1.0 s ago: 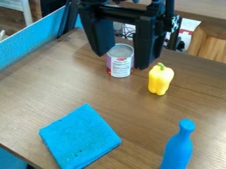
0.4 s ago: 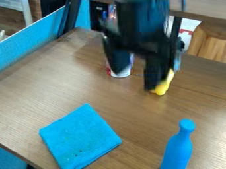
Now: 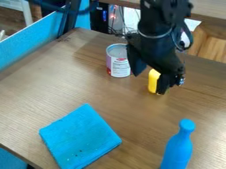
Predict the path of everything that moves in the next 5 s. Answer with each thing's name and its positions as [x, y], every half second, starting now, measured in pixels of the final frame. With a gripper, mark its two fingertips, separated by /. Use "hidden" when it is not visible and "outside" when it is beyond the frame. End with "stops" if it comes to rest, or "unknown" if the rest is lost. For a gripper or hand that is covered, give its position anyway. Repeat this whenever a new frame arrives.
yellow bell pepper: [161, 80] [161, 80] [161, 80] [161, 79] [161, 78] [161, 77] [161, 75] [162, 71] [162, 66] [154, 63] [109, 61]
black robot gripper: [137, 74]/[161, 93] [137, 67]/[161, 81] [135, 72]/[158, 82] [137, 75]/[160, 84] [144, 72]/[166, 81] [150, 68]/[172, 78] [156, 65]/[177, 75] [158, 59]/[175, 66] [160, 53]/[172, 58] [153, 48]/[161, 51] [107, 46]/[114, 49]

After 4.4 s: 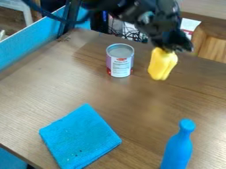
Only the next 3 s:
yellow bell pepper: [162, 63] [118, 62] [73, 60] [52, 64] [50, 69] [51, 72] [52, 73]
black robot gripper: [162, 49]/[170, 52] [116, 47]/[124, 50] [70, 45]/[77, 48] [49, 50]/[56, 53] [47, 57]/[53, 60] [47, 60]/[53, 63] [47, 62]/[53, 64]

